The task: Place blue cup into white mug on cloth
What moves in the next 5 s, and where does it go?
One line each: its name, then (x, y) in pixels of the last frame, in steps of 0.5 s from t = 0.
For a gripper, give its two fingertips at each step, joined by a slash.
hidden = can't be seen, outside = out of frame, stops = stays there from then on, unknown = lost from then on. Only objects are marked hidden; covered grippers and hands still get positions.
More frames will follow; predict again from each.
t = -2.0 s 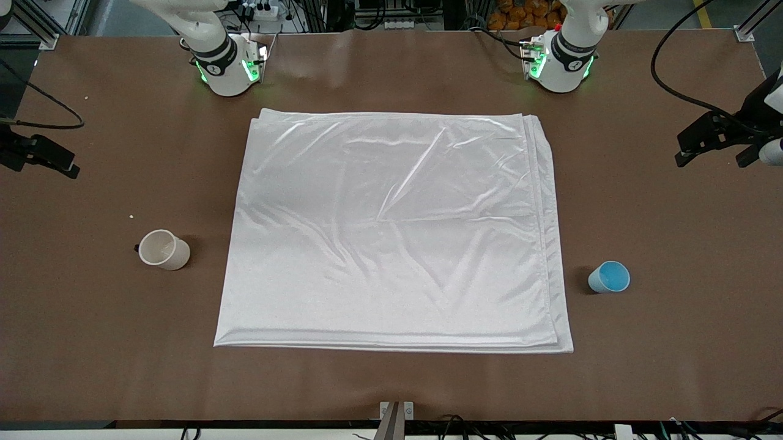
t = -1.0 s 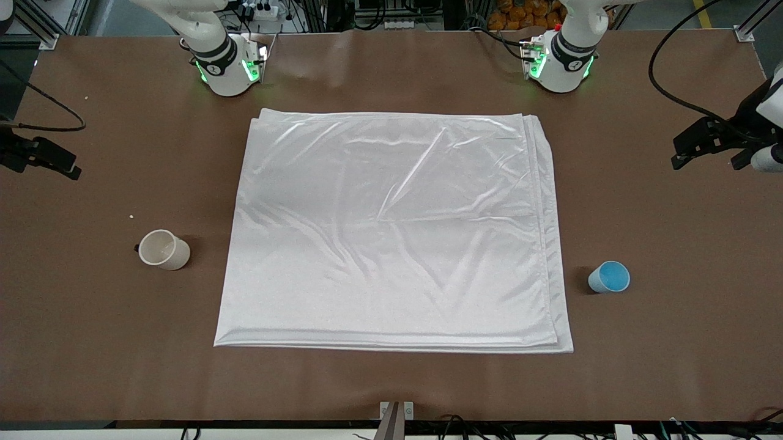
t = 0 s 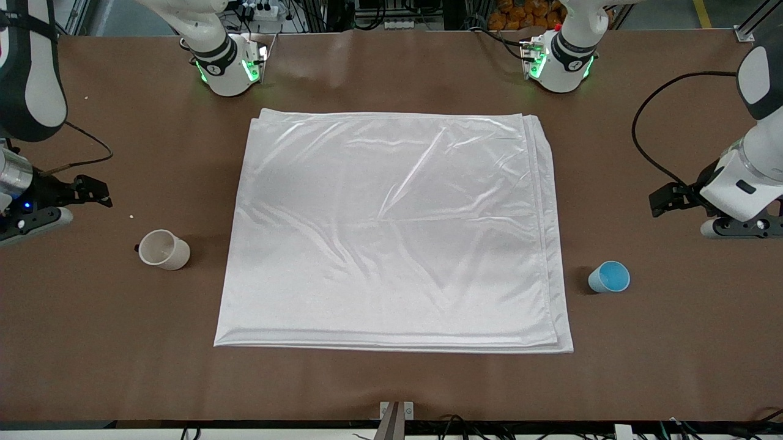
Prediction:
white mug: (164, 251) (164, 251) (164, 251) (164, 251) (164, 251) (164, 251) (164, 251) (165, 251) (177, 253) (216, 254) (276, 244)
blue cup: (609, 277) (609, 277) (609, 277) (609, 277) (610, 278) (613, 282) (623, 285) (633, 278) (652, 258) (636, 245) (583, 233)
robot's left gripper: (655, 213)/(705, 212) (639, 253)/(681, 251) (621, 268)/(656, 266) (608, 278)/(639, 277) (613, 280)/(620, 279) (621, 286)/(622, 286) (631, 289)/(633, 289) (641, 284)/(643, 284) (667, 261)/(670, 261) (648, 253)/(650, 253) (595, 242)/(597, 242)
robot's right gripper: (67, 219)/(108, 203) (86, 250)/(116, 224) (105, 266)/(123, 233) (125, 272)/(131, 239) (128, 272)/(133, 239) (130, 264)/(135, 233) (137, 261)/(141, 230) (145, 252)/(147, 239) (153, 257)/(154, 250) (194, 263)/(194, 256) (253, 255)/(253, 248)

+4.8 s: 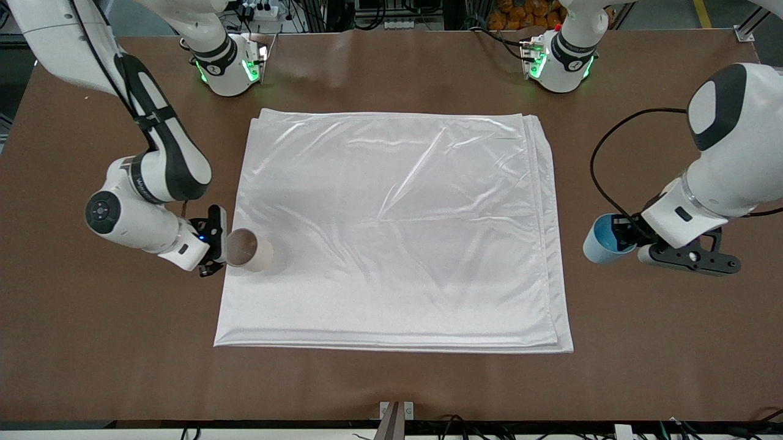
white mug: (248, 251) (318, 235) (360, 225) (379, 227) stops
blue cup: (609, 238) (544, 226) (525, 224) (515, 221) (514, 222) (483, 213) (431, 211) (390, 208) (383, 215) (378, 221) (379, 227)
robot's left gripper: (619, 247)/(622, 247) (557, 234)/(559, 234) (537, 230)/(539, 231) (528, 228)/(530, 229) (526, 230)/(528, 230) (497, 219)/(499, 219) (446, 216)/(447, 216) (406, 210)/(407, 210) (387, 213)/(389, 213) (387, 221)/(389, 221) (385, 224)/(392, 224)
robot's right gripper: (227, 260)/(227, 253) (295, 242)/(295, 235) (332, 229)/(333, 222) (352, 228)/(353, 222) (355, 233)/(358, 217) (346, 249)/(353, 219) (305, 243)/(317, 210) (220, 215)/(244, 179) (144, 190)/(180, 156) (88, 179)/(134, 152) (87, 170)/(138, 159)

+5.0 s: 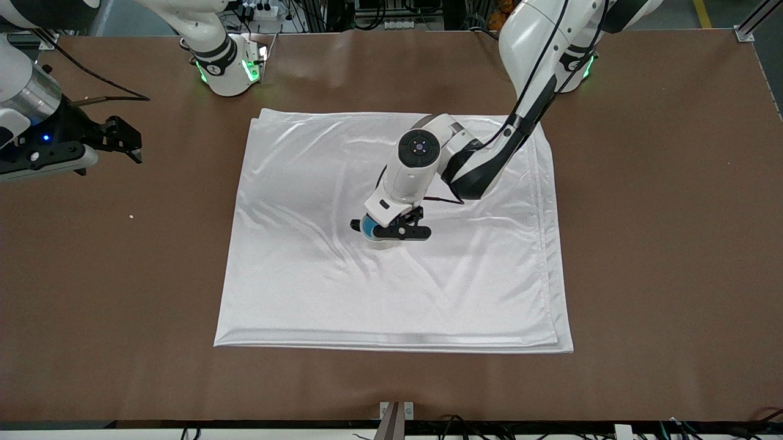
robot's left gripper: (385, 224)/(392, 224) (370, 225)/(402, 226) (404, 228)/(445, 226) (447, 221)/(491, 215) (488, 217)/(534, 212) (541, 221)/(591, 217) (583, 216)/(634, 210) (608, 214)/(659, 207) (620, 213)/(669, 205) (626, 206)/(676, 197) (641, 203)/(691, 195)
robot's right gripper: (87, 170)/(138, 159) (66, 171)/(117, 164) (61, 179)/(112, 174) (66, 177)/(116, 177) (67, 174)/(116, 179) (68, 175)/(117, 179) (66, 175)/(115, 179) (58, 176)/(107, 182) (47, 178)/(94, 186) stops

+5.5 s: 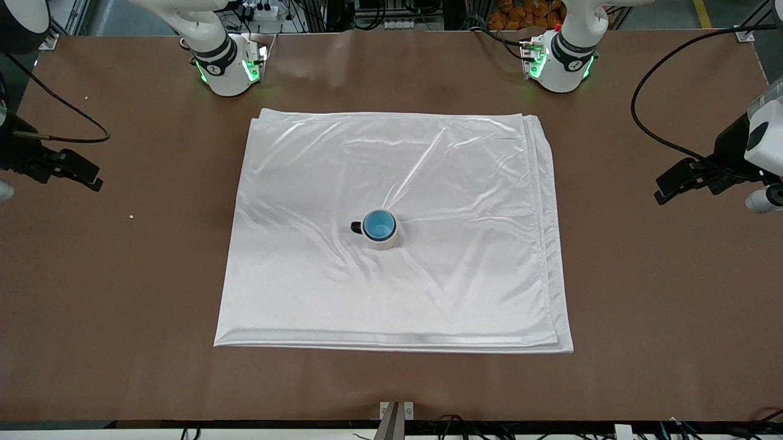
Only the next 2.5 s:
robot's left gripper: (659, 201)/(708, 191) (665, 199)/(715, 192) (665, 195)/(715, 189) (671, 194)/(723, 191) stops

